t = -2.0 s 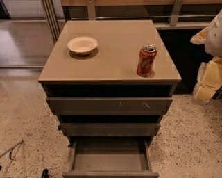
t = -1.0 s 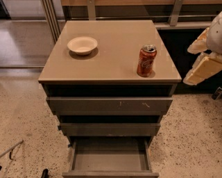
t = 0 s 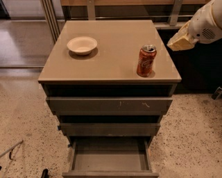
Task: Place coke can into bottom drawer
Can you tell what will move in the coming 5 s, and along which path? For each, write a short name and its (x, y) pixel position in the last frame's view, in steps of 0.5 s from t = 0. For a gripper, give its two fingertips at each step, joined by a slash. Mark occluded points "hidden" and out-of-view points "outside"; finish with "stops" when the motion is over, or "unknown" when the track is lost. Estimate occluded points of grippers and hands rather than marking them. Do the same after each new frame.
red coke can: (147, 61) (147, 61) (147, 61) (147, 61) (147, 61) (147, 61) (147, 61) (144, 62) (143, 62) (143, 66) (145, 73)
robot gripper: (168, 46)/(170, 42) (165, 49)/(167, 44) (162, 52)/(164, 47) (156, 61)/(164, 44) (150, 70)/(164, 40) (143, 70)/(156, 43) (136, 70)/(148, 45) (136, 65)/(144, 49) (137, 63)/(143, 51) (136, 68)/(142, 54) (138, 75)/(145, 59)

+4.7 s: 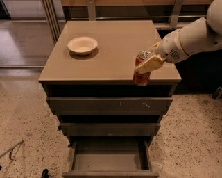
red coke can: (143, 68) (147, 75) (144, 102) (139, 130) (136, 144) (134, 144) (132, 144) (132, 146) (130, 151) (128, 155) (127, 157)
robot gripper: (136, 70)/(143, 56) (139, 77)/(146, 61) (137, 104)/(143, 87) (133, 133)/(137, 117) (130, 147)/(134, 130) (129, 148)/(132, 132) (128, 148)/(130, 134) (128, 150)/(130, 136) (126, 155)/(128, 141) (125, 160)/(126, 147) (124, 162)/(125, 149)

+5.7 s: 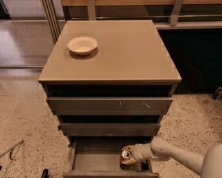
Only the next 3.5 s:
red coke can: (125, 157) (123, 157) (121, 157) (120, 157) stops
robot gripper: (122, 162)/(123, 149) (120, 162)/(121, 149) (119, 162)/(119, 149) (118, 162)/(118, 149) (117, 162)/(117, 149) stops

